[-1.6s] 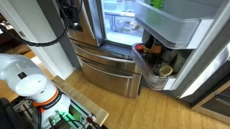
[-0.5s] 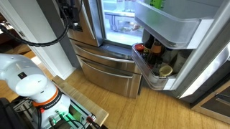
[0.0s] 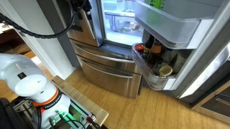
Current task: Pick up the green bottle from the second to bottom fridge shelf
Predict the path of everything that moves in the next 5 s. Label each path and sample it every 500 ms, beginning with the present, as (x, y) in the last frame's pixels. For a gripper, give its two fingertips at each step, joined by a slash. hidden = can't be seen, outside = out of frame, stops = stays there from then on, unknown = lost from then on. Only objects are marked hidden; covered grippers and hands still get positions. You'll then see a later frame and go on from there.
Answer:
green bottle: (154, 8) (154, 8) (154, 8) (154, 8) (154, 8) (154, 8) (154, 8) (156, 8) (158, 8) (159, 9) (160, 8)
black robot gripper: (81, 19)/(90, 19) (95, 11)/(104, 10) (110, 3)/(118, 1) (122, 2)/(130, 1) outside outside outside outside outside outside outside

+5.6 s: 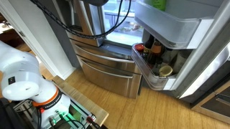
green bottle: (159, 5) (158, 2) (155, 2) (146, 1) hidden hidden hidden hidden hidden hidden hidden

